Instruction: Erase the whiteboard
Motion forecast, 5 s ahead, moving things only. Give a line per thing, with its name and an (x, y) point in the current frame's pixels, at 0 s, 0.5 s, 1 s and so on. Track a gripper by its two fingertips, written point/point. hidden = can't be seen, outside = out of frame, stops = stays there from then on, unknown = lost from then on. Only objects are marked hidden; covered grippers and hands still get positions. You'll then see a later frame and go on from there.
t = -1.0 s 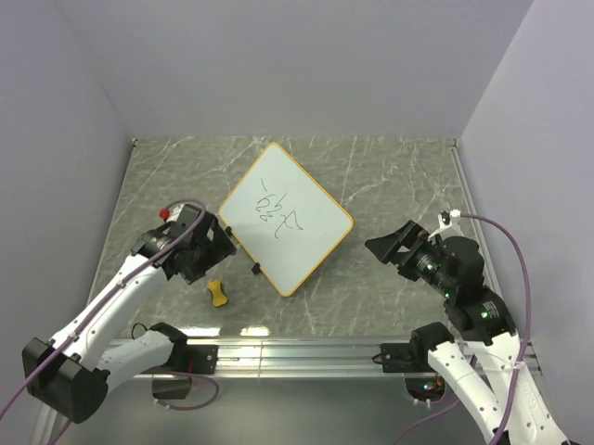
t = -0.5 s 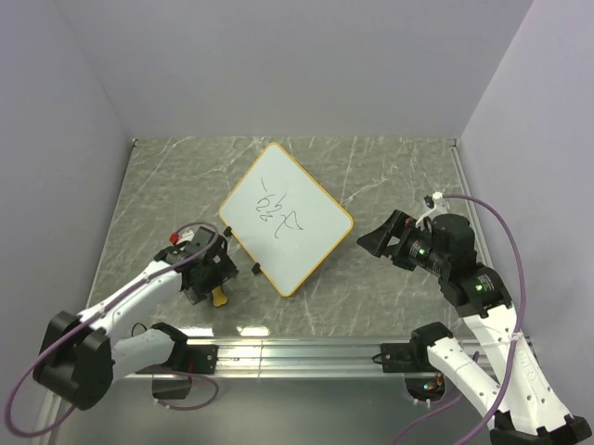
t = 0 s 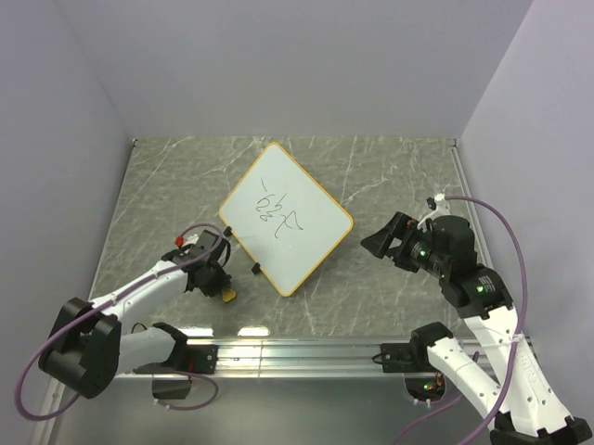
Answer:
yellow-framed whiteboard: (284, 219) (284, 219) (284, 219) (284, 216) (285, 215) (289, 213) (291, 211) (294, 210) (298, 208) stops
yellow bone-shaped eraser: (224, 290) (233, 266) (285, 211) (311, 219) (284, 222) (282, 219) (302, 214) (295, 211) (316, 199) (279, 195) (289, 196)
robot's left gripper: (222, 290)/(227, 286) (232, 263)/(233, 263) (284, 206)/(285, 206) (310, 215)/(311, 215) (282, 220)/(283, 219) (264, 222)/(264, 222) (317, 211)/(317, 211) (281, 210)/(281, 209) (338, 202)/(338, 202) (269, 196)/(269, 196) (282, 199)/(283, 198)
robot's right gripper: (363, 241)/(385, 251) (355, 226)/(378, 236) (339, 209)/(359, 220) (338, 212)/(340, 213) (340, 215)/(342, 216) (341, 212)/(343, 213) (343, 212)/(346, 213) (345, 213)/(347, 214) stops

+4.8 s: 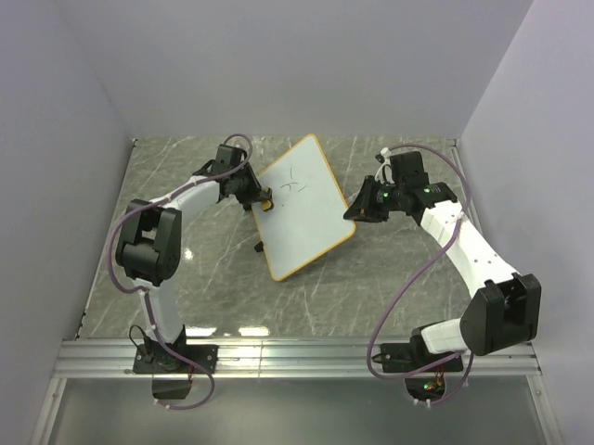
yellow bone-shaped eraser: (266, 199) (334, 188) (286, 190) (299, 183) (290, 180) (284, 174) (294, 164) (282, 168) (269, 172) (260, 166) hidden
robot's left gripper: (268, 198)/(269, 198) (335, 185)/(335, 185) (286, 189)/(287, 188) (276, 192)/(277, 192) (299, 174)/(300, 173) (275, 181)/(275, 181) (309, 151)/(310, 151) (276, 169)/(277, 169) (270, 174)/(271, 173) (246, 159)/(264, 152) (203, 220)/(230, 209)
robot's right gripper: (346, 216)/(347, 217) (346, 218)/(347, 219) (346, 218)/(347, 219) (345, 217)/(346, 218) (344, 217)/(345, 218) (343, 217)/(345, 218) (338, 219)/(339, 220) (337, 220)/(338, 221) (334, 219)/(336, 220) (325, 213)/(345, 218) (353, 202)/(375, 207)

